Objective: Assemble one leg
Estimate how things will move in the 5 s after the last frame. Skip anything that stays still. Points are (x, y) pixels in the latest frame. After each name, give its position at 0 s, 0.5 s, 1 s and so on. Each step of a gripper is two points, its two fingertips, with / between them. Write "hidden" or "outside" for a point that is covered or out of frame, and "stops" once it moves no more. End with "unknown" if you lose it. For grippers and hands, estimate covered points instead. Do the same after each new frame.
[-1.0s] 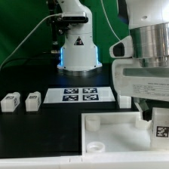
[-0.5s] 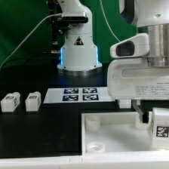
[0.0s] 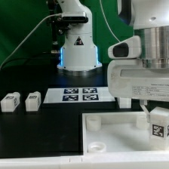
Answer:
white table leg with tags: (162, 129) (158, 128) (154, 128) (155, 128) (155, 128) (157, 128) (160, 128) (162, 129) stops
white square tabletop: (128, 135) (127, 134) (124, 133) (124, 133) (124, 133) (124, 133) (128, 134) stops
gripper: (156, 123)/outside (161, 122)/outside (162, 124)/(166, 129) (153, 122)/outside (141, 124)/outside (143, 126)/outside (151, 126)/(166, 129) (157, 124)/(161, 131) (159, 123)/(158, 134) (154, 119)/outside (147, 123)/outside

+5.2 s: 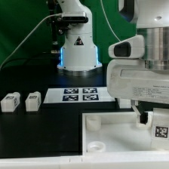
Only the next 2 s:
white table leg with tags: (162, 129) (153, 129) (146, 129) stops
white square tabletop: (128, 135) (121, 134) (116, 133) stops
gripper: (147, 124)/outside (152, 124)/outside (143, 123)/(158, 131) (140, 120)/(164, 131) (142, 111)/outside

